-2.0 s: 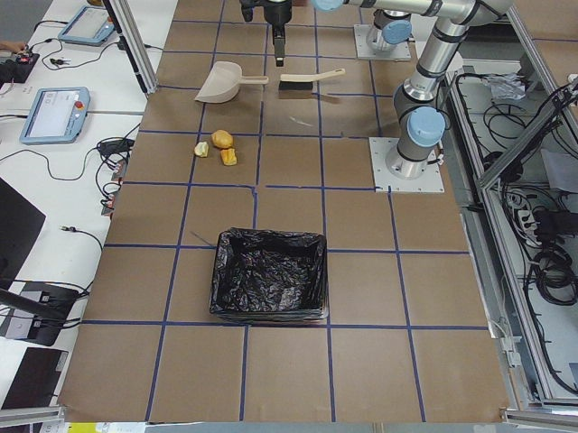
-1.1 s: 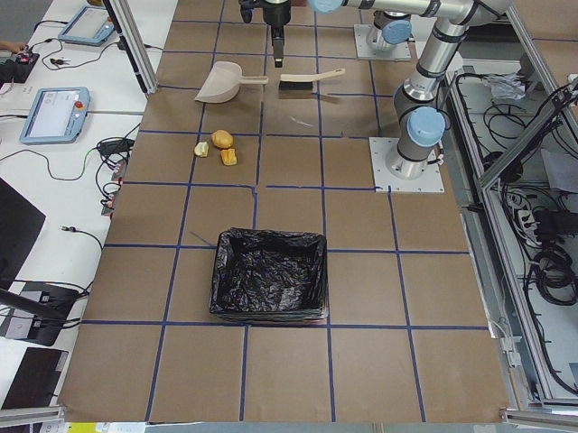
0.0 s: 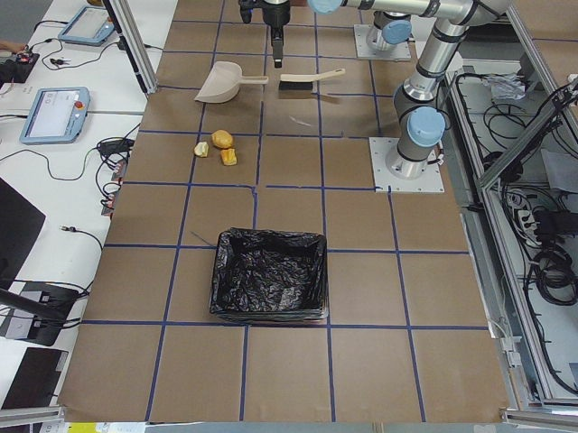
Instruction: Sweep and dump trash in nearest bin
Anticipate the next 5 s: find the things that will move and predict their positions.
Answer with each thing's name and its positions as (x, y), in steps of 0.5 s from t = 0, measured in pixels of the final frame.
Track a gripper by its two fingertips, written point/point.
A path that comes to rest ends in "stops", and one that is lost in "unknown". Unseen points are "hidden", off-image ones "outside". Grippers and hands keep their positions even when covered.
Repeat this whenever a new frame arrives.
robot's left gripper: (278, 68)/(277, 50) (278, 68)/(277, 49) (278, 68)/(278, 50) (279, 69)/(279, 51) (270, 81)/(273, 64) (250, 88)/(255, 73) (247, 86)/(251, 71) (251, 85)/(256, 71) (255, 87)/(259, 72) (257, 86)/(260, 76) (257, 85)/(259, 80)
robot's right gripper: outside outside (267, 1)/outside (274, 11)/outside (292, 32)/(290, 20) (309, 51)/(306, 40) (319, 67)/(315, 56) (326, 73)/(322, 62) (330, 78)/(327, 66) stops

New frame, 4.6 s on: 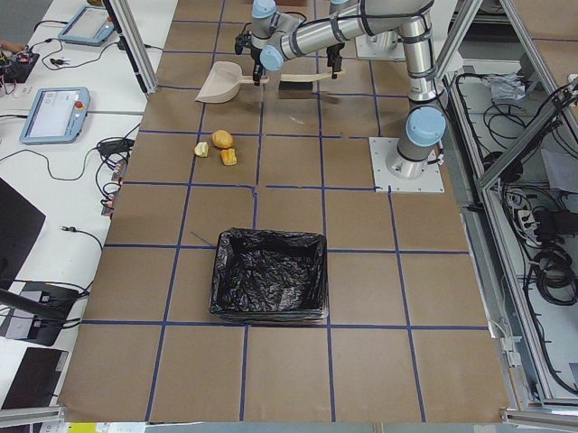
beige dustpan: (225, 82) (220, 80) (215, 78) (210, 77) (212, 92) (215, 110) (221, 134) (228, 154) (235, 169) (237, 175) (237, 180)
robot's left gripper: (257, 86)/(259, 77) (257, 85)/(259, 80) (254, 82)/(256, 77) (246, 81)/(248, 76) (244, 91)/(247, 86) (254, 118)/(259, 113) (259, 149)/(265, 143) (256, 173)/(264, 168) (249, 193)/(258, 190) (244, 205)/(254, 202) (238, 208)/(248, 206)
robot's right gripper: (332, 80)/(328, 70) (333, 81)/(329, 71) (333, 83)/(331, 76) (330, 82)/(329, 78) (326, 80)/(325, 77) (319, 76)/(318, 73) (309, 73)/(309, 70) (315, 78)/(315, 74) (321, 80)/(321, 77) (323, 81)/(323, 75) (324, 82)/(323, 73)

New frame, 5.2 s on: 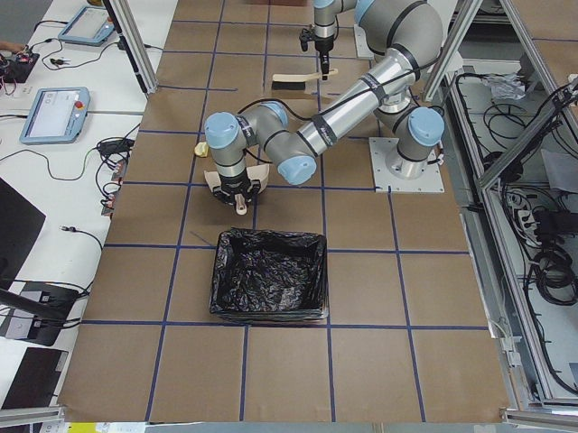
beige dustpan: (237, 181) (236, 181) (235, 181) (234, 181) (232, 179) (230, 177) (229, 176) (228, 175) stops
hand brush with black bristles: (297, 80) (297, 80) (297, 80) (292, 79) (273, 79) (254, 79) (236, 86) (225, 94) (223, 103) hidden hidden
robot's right gripper: (323, 82)/(322, 72) (322, 81)/(321, 71) (324, 81)/(323, 72) (323, 80)/(323, 76) (311, 78)/(311, 74) (283, 82)/(283, 78) (258, 87)/(259, 83) (253, 94)/(254, 90) (253, 104)/(253, 100) (254, 111)/(254, 107) (258, 118)/(258, 114)

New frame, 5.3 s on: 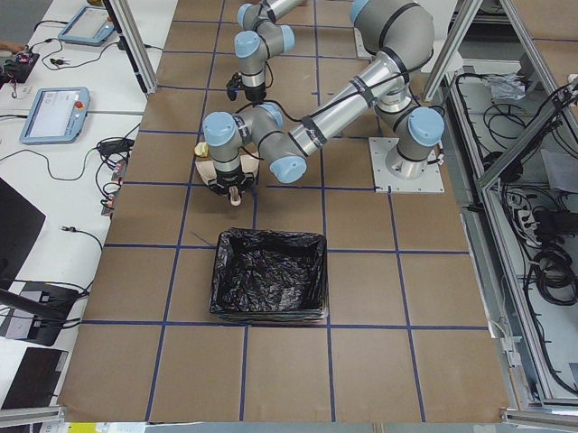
robot's right gripper: (260, 127)/(260, 122) (266, 135)/(266, 131) (275, 147)/(275, 142) (277, 149)/(277, 145) (264, 134)/(265, 129) (255, 124)/(255, 120) (244, 121)/(244, 117) (243, 129)/(243, 125) (256, 141)/(257, 137) (273, 155)/(273, 151) (279, 160)/(280, 156)

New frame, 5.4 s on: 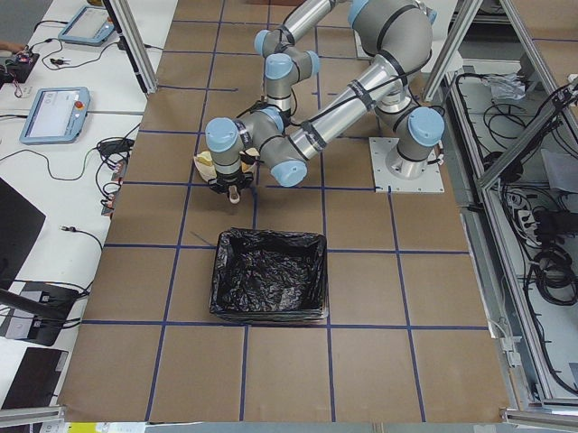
beige dustpan: (226, 169) (225, 167) (223, 166) (221, 165) (221, 171) (225, 183) (229, 195) (255, 225) (286, 260) (302, 275) (304, 285)
hand brush with black bristles: hidden hidden (226, 126) (226, 108) (237, 94) (262, 90) (287, 85) (296, 86) stops
round golden bread roll: (238, 161) (238, 161) (238, 161) hidden hidden hidden (245, 195) (270, 221) (302, 252) (316, 265) (295, 264)
orange-yellow food chunk: hidden hidden (222, 169) (220, 169) (221, 177) (227, 193) (232, 210) (262, 242) (297, 278) (311, 290) (310, 296)
pale yellow food chunk: (205, 159) (204, 157) (203, 155) (201, 155) (199, 163) (199, 180) (199, 197) (225, 233) (257, 271) (272, 285) (274, 295)
robot's left gripper: (229, 195)/(239, 193) (230, 194)/(239, 192) (231, 193)/(240, 191) (231, 192)/(240, 190) (235, 197)/(244, 193) (243, 200)/(251, 195) (263, 225)/(271, 218) (294, 262)/(301, 253) (346, 293)/(351, 282) (358, 303)/(363, 293) (354, 308)/(359, 298)
robot's right gripper: (278, 158)/(279, 154) (273, 152)/(274, 148) (264, 135)/(264, 131) (253, 113)/(254, 109) (274, 95)/(275, 90) (307, 87)/(307, 82) (322, 86)/(322, 81) stops

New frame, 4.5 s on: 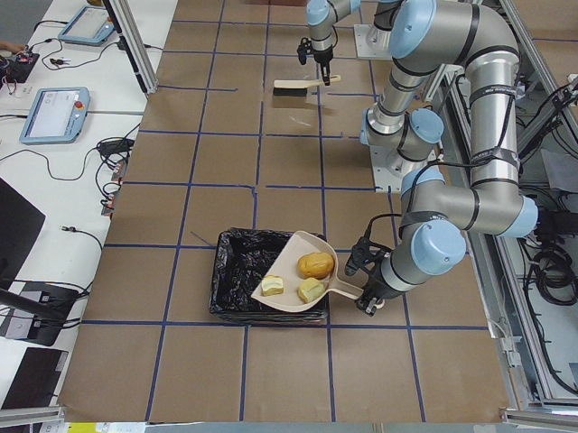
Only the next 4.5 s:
beige dustpan: (302, 274) (304, 285) (307, 295) (309, 301) (311, 299) (313, 296) (310, 294) (305, 292) (277, 262) (248, 230)
round golden bread roll: (316, 265) (296, 264) (276, 263) (261, 261) stops
orange-yellow food chunk: (311, 290) (310, 296) (309, 302) (306, 302) (295, 288) (285, 275) (280, 269) stops
pale yellow food chunk: (272, 285) (274, 295) (276, 305) (276, 309) (272, 296) (268, 283) (264, 283) (259, 291) stops
robot's left gripper: (358, 303)/(363, 292) (354, 308)/(359, 298) (352, 314)/(358, 303) (357, 317)/(363, 306) (359, 312)/(366, 302) (353, 296)/(362, 286) (356, 296)/(367, 288) (342, 287)/(353, 279) (308, 256)/(321, 251) (269, 221)/(282, 219)
robot's right gripper: (326, 87)/(326, 82) (325, 86)/(325, 82) (325, 86)/(325, 82) (326, 87)/(326, 82) (326, 87)/(326, 82) (326, 87)/(326, 83) (326, 87)/(326, 82) (324, 88)/(324, 77) (315, 83)/(314, 70) (297, 63)/(298, 49)

